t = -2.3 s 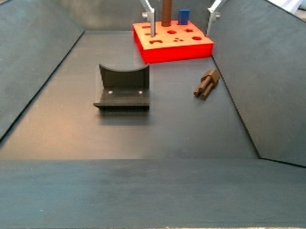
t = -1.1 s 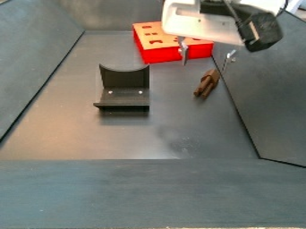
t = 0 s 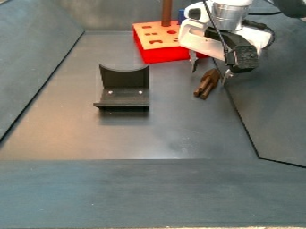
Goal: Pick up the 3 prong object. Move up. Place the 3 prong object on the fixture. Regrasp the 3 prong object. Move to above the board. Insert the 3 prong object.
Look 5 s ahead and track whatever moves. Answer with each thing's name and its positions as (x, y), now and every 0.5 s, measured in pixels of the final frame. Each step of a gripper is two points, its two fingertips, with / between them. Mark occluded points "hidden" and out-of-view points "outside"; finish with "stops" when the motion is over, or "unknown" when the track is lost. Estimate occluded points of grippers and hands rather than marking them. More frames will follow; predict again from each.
brown three-prong object: (207, 84) (205, 83) (203, 83) (204, 80) (207, 67) (211, 52) (215, 33) (217, 24) (211, 26) (197, 30) (180, 32)
gripper: (194, 72)/(221, 82) (202, 74)/(213, 78) (202, 75)/(213, 79) (203, 72)/(215, 77) (206, 60)/(219, 64) (208, 47)/(221, 51) (212, 30)/(227, 34) (215, 14)/(231, 17) (201, 22)/(217, 24) (186, 26)/(202, 28) (167, 28)/(184, 30)

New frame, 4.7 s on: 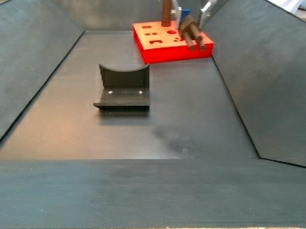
brown three-prong object: (191, 32) (174, 32) (159, 33) (144, 35) (130, 38) (126, 53) (125, 80) stops
gripper: (179, 28)/(195, 29) (161, 26)/(178, 28) (147, 23)/(165, 24) (133, 21)/(151, 22) (118, 20)/(136, 20) (116, 37)/(133, 37) (116, 64)/(131, 63) (116, 65)/(131, 65) (104, 58)/(139, 58) (99, 32)/(138, 31) (98, 8)/(138, 6)

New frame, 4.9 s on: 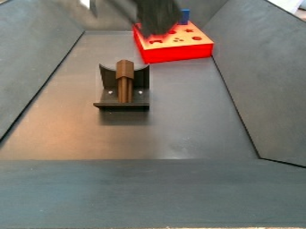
brown three-prong object: (125, 81) (125, 81) (125, 81) (125, 81) (125, 81) (125, 81) (125, 81) (125, 81) (125, 81) (124, 80) (126, 64)
gripper: (97, 12)/(137, 10) (101, 7)/(140, 3) (100, 9)/(140, 4) (100, 11)/(140, 6) (100, 9)/(142, 6) (100, 7)/(143, 5) (100, 11)/(143, 8) (106, 43)/(145, 41) (108, 66)/(144, 63) (115, 77)/(136, 76) (119, 60)/(136, 59)

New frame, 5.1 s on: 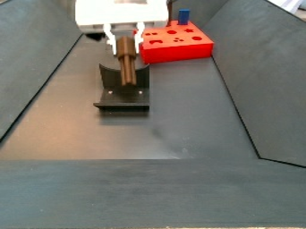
brown three-prong object: (127, 60) (128, 33) (131, 11) (133, 0) hidden hidden hidden hidden hidden hidden (175, 11)
gripper: (120, 57)/(136, 56) (121, 28)/(139, 28) outside outside outside outside outside outside outside outside (170, 4)/(180, 5)

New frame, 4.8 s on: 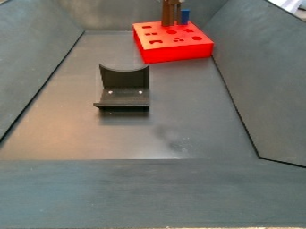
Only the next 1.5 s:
brown three-prong object: (175, 6) (175, 20) stops
gripper: outside/(179, 1) (170, 14)/(180, 16) (171, 17)/(181, 19) (172, 16)/(180, 18)

